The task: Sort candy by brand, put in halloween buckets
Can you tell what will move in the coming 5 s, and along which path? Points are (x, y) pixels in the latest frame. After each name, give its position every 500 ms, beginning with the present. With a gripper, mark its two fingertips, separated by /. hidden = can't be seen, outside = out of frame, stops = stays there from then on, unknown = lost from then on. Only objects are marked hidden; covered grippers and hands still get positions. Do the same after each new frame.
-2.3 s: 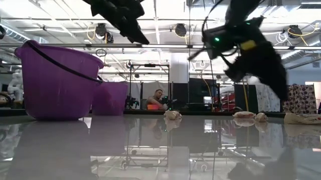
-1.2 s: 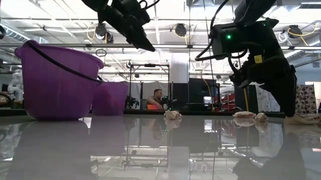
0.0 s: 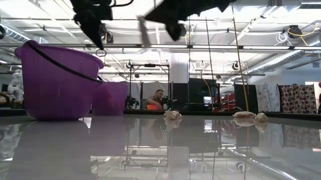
white wrapped candy: (144, 31) (99, 8) hidden hidden hidden hidden hidden hidden hidden hidden hidden
robot's left gripper: (103, 49)/(103, 49) (100, 43)/(100, 42) (101, 41)/(100, 41) (99, 37)/(99, 37) (97, 32)/(97, 31) (95, 28)/(95, 28) (95, 28)/(95, 28) (100, 24)/(100, 23) (107, 21)/(106, 21) (119, 31)/(119, 30) (119, 31)/(119, 30)
robot's right gripper: (146, 20)/(146, 20) outside outside outside outside outside (139, 45)/(140, 48) (165, 75)/(167, 76) (170, 78)/(171, 78) (174, 84)/(176, 84) (166, 96)/(168, 97)

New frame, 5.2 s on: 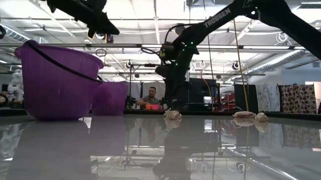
white wrapped candy: (171, 114) (171, 114) (171, 114) (171, 109) (148, 91) (126, 72) (96, 45) hidden hidden hidden hidden
robot's left gripper: (119, 33)/(119, 32) (117, 37)/(117, 36) (117, 37)/(117, 36) (117, 37)/(117, 36) (117, 36)/(117, 36) (114, 40)/(114, 40) (110, 45)/(110, 45) (107, 48)/(106, 48) (107, 48)/(107, 48) (102, 51)/(102, 51) (101, 51)/(101, 51)
robot's right gripper: (166, 99)/(168, 100) (170, 105)/(172, 106) (177, 109)/(179, 109) (179, 118)/(181, 118) (175, 111)/(175, 111) (157, 78)/(157, 78) (111, 36)/(111, 36) outside outside outside outside

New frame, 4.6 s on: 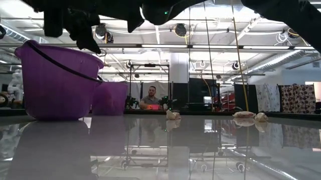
robot's left gripper: (100, 53)/(100, 52) (102, 49)/(102, 49) (106, 43)/(106, 42) (115, 34)/(115, 33) (115, 35)/(115, 34) (115, 35)/(114, 34) (112, 38)/(112, 37) (112, 38)/(112, 38) (112, 38)/(112, 38) (112, 38)/(111, 38) (109, 41)/(109, 40)
robot's right gripper: outside outside (134, 15)/(139, 23) (281, 44)/(282, 48) outside outside outside outside outside (176, 15)/(176, 15) (74, 1)/(74, 1)

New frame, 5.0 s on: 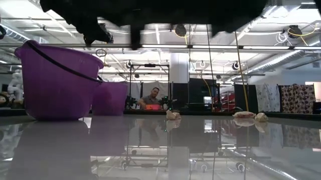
robot's left gripper: (109, 41)/(109, 40) (107, 42)/(106, 42) (106, 42)/(106, 42) (78, 22)/(78, 21) (35, 34)/(35, 33) (22, 33)/(22, 33) outside outside outside outside outside
robot's right gripper: (74, 1)/(74, 1) outside outside outside outside outside outside outside outside outside outside

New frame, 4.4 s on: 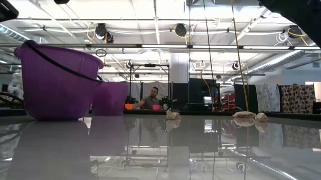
robot's left gripper: outside outside outside outside outside outside outside (28, 23)/(2, 8) outside outside outside

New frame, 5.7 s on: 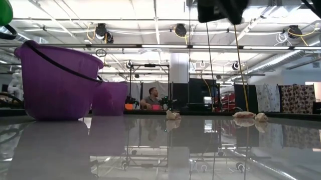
white wrapped candy: (173, 116) (173, 116) (173, 116) (171, 115) (167, 115) (166, 114) (168, 114) (171, 114) (173, 115) (174, 115) hidden
robot's right gripper: (239, 15)/(236, 26) (191, 65)/(191, 66) (166, 84)/(167, 85) (177, 113)/(180, 114) (172, 117)/(174, 117) (172, 109)/(173, 109) (170, 109)/(181, 110) (164, 109)/(176, 111) (172, 120)/(181, 121) (172, 119)/(176, 119) (136, 76)/(140, 78)

